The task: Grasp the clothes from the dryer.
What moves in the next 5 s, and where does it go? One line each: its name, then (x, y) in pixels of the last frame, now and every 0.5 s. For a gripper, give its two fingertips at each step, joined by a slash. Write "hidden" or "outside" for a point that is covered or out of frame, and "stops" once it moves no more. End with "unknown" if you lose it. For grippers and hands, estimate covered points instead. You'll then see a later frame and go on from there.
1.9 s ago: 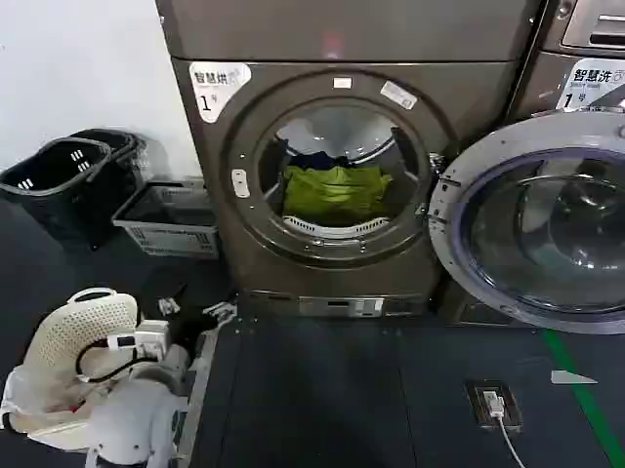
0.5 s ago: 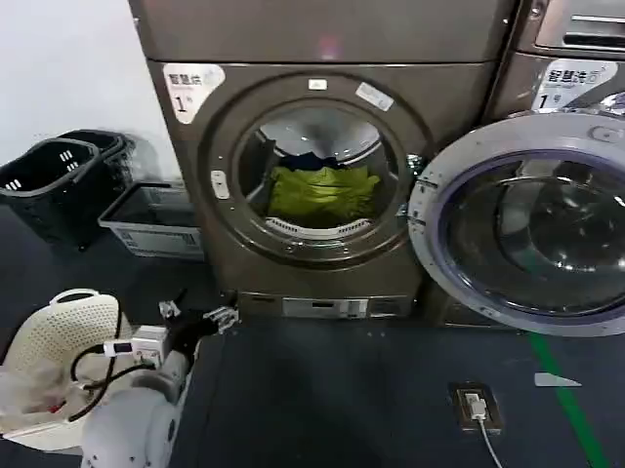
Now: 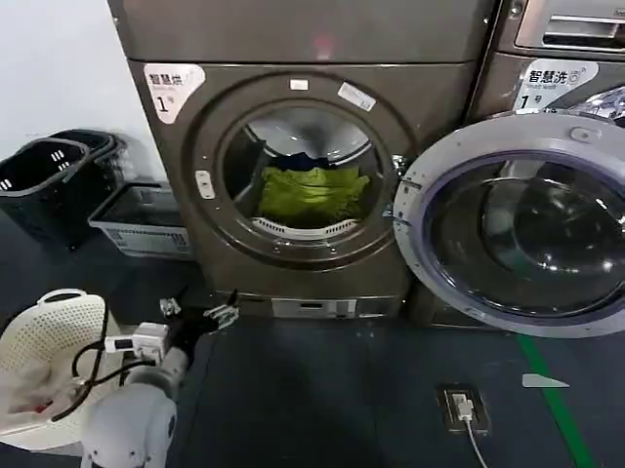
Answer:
green garment: (311, 195) (296, 196) (280, 197) (279, 199) (278, 204) (278, 213) (276, 224) (275, 236) (269, 251) (264, 269) (261, 282)
robot's left gripper: (194, 289)/(231, 293) (195, 290)/(232, 293) (196, 289)/(233, 292) (198, 287)/(235, 291) (202, 287)/(237, 291) (202, 287)/(238, 291) (203, 288)/(239, 292) (204, 288)/(240, 292) (204, 289)/(239, 293) (204, 288)/(240, 292) (206, 282)/(242, 286)

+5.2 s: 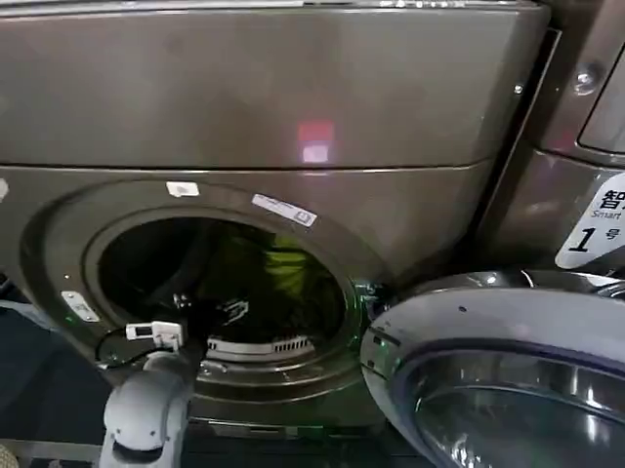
green garment: (260, 287) (260, 287) (260, 287) (260, 287) (260, 287) (260, 287) (260, 287) (260, 287) (259, 283) (256, 278) (253, 272)
robot's left gripper: (212, 275)/(246, 278) (222, 242)/(253, 245) (243, 215)/(267, 231) (277, 234)/(277, 261) (272, 243)/(267, 270) (281, 257)/(276, 284) (280, 281)/(277, 300) (282, 302)/(281, 304) (282, 305)/(282, 305) (299, 231)/(299, 231) (259, 191)/(259, 191)

